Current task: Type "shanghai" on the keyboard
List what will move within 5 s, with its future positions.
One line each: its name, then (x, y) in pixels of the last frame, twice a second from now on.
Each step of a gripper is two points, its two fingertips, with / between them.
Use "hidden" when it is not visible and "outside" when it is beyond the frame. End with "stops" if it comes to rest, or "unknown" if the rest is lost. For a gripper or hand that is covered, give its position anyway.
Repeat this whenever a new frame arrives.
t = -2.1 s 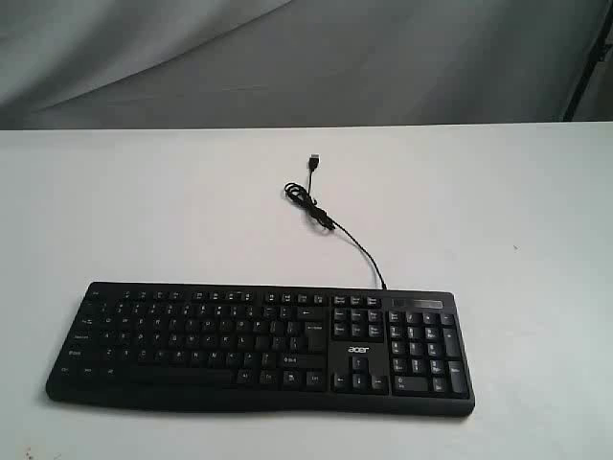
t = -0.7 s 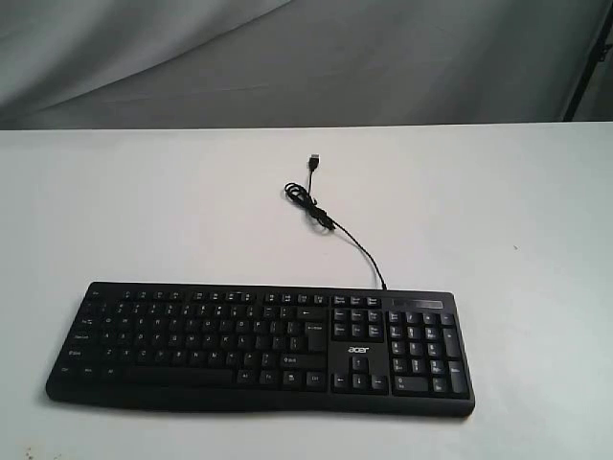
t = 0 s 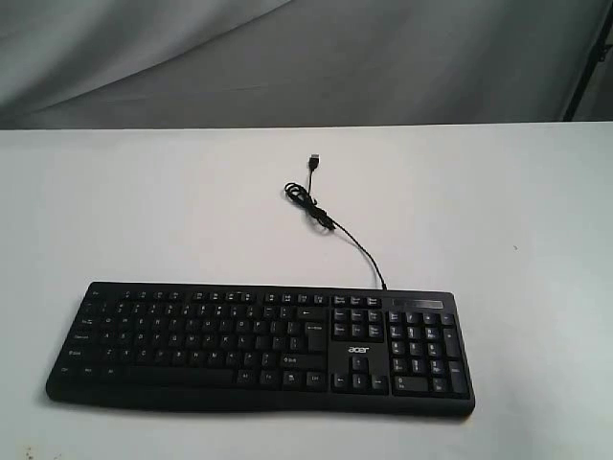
robot's right gripper: outside (599, 11)/(599, 11) (429, 10)/(429, 10) (199, 216)/(199, 216) (113, 265)/(113, 265) (104, 313)/(104, 313) (112, 331)/(112, 331) (111, 335)/(111, 335) (113, 312)/(113, 312) (178, 320)/(178, 320) (177, 328)/(177, 328)

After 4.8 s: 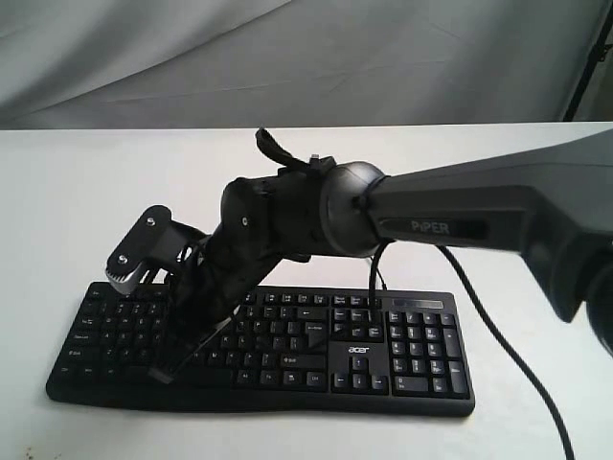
robot's right gripper: (176, 326)/(176, 326) (177, 328)/(177, 328) (178, 329)/(178, 329) (110, 305)/(110, 305) (93, 323)/(93, 323) (91, 330)/(91, 330) (94, 338)/(94, 338) (135, 307)/(135, 307) (170, 335)/(170, 335) (186, 348)/(186, 348) (187, 352)/(187, 352)

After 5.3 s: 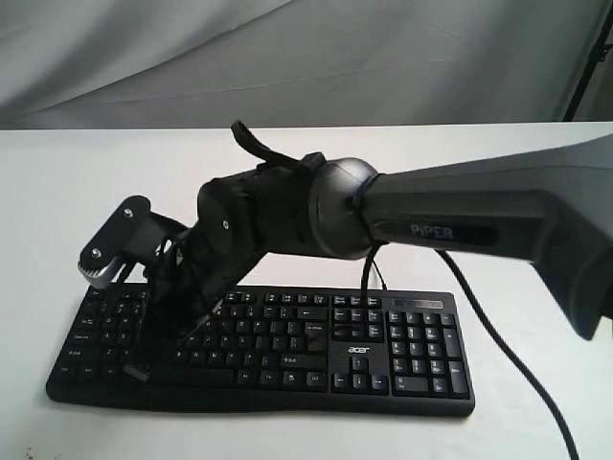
robot's right gripper: (160, 321)/(160, 321) (161, 331)/(161, 331) (164, 338)/(164, 338) (179, 310)/(179, 310) (177, 322)/(177, 322) (184, 332)/(184, 332) (184, 334)/(184, 334) (125, 310)/(125, 310) (91, 330)/(91, 330) (94, 336)/(94, 336) (152, 286)/(152, 286)

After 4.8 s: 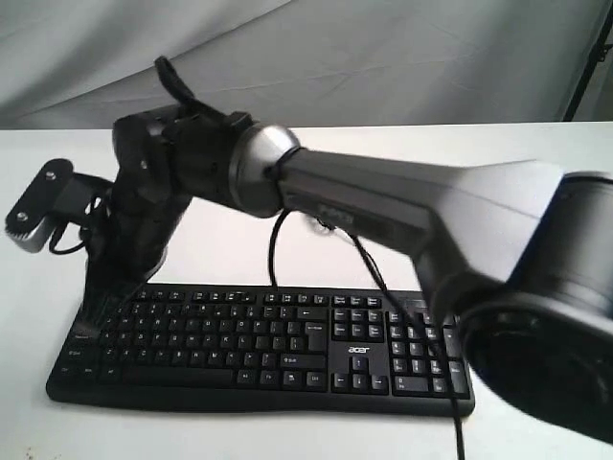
robot's right gripper: (109, 287)/(109, 287) (203, 310)/(203, 310) (214, 316)/(214, 316) (215, 320)/(215, 320) (218, 247)/(218, 247) (266, 102)/(266, 102) outside outside outside stops

